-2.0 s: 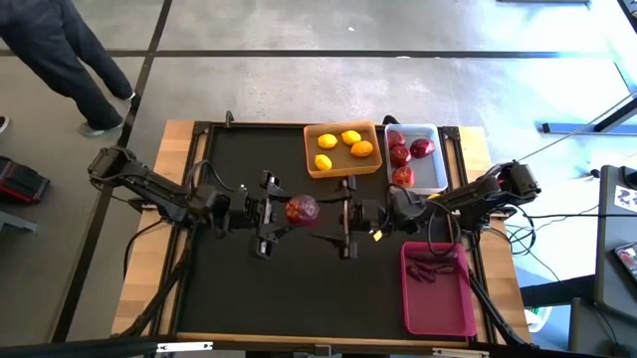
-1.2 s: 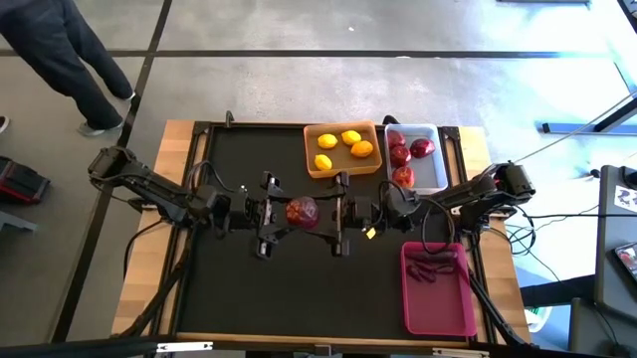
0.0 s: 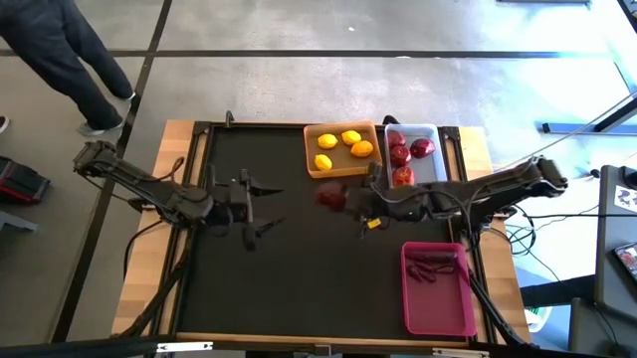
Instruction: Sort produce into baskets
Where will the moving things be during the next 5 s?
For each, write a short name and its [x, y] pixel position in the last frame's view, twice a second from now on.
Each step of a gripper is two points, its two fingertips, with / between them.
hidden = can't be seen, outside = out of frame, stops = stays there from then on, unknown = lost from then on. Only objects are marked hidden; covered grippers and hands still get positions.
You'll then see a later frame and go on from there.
dark red apple: [332, 196] [375, 175] [409, 159] [419, 162] [422, 172] [424, 177] [424, 178] hidden hidden hidden hidden
right gripper: [333, 185]/[327, 207] [373, 165]/[372, 186] [404, 150]/[407, 170] [413, 155]/[421, 173] [415, 166]/[424, 181] [414, 168]/[426, 185] [411, 164]/[424, 184] [418, 171]/[425, 193] [430, 187]/[429, 211] [433, 191]/[431, 214] [437, 192]/[433, 214]

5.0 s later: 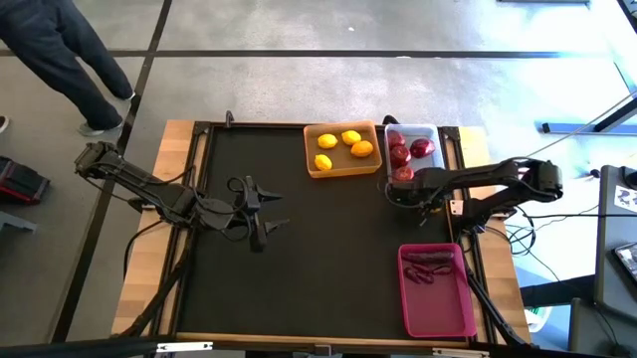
yellow lemon: [437, 202] [436, 203] hidden [373, 183] [368, 167] [363, 159] [361, 161] stops
left gripper: [284, 197]/[290, 220] [284, 197]/[290, 220] [284, 197]/[290, 220] [284, 197]/[290, 220] [284, 197]/[290, 220] [284, 197]/[290, 220] [284, 197]/[290, 220] [285, 200]/[290, 219] [285, 202]/[287, 212] [276, 198]/[276, 200] [262, 197]/[262, 199]
right gripper: [437, 192]/[433, 214] [437, 194]/[433, 212] [422, 195]/[418, 212] [387, 181]/[382, 198] [368, 159]/[362, 175] [365, 151]/[358, 166] [364, 151]/[357, 170] [365, 148]/[358, 168] [371, 159]/[365, 176] [379, 182]/[377, 189] [381, 190]/[381, 193]

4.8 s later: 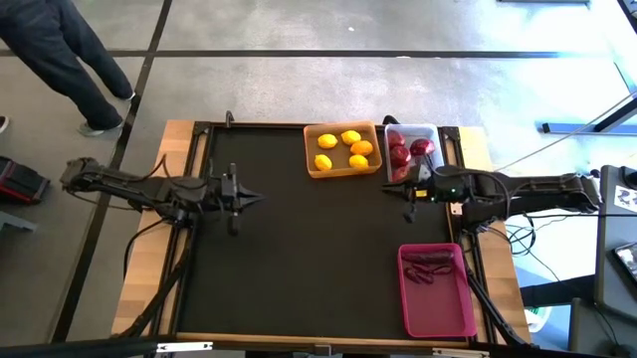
left gripper: [265, 196]/[265, 198] [259, 199]/[259, 201] [255, 200]/[255, 202] [254, 198]/[254, 200] [254, 198]/[254, 200] [254, 201]/[254, 203] [253, 201]/[253, 203] [251, 200]/[251, 202] [251, 207]/[251, 209] stops
right gripper: [381, 186]/[381, 189] [380, 196]/[380, 199] [381, 202]/[381, 205] [387, 204]/[387, 207] [393, 205]/[393, 208] stops

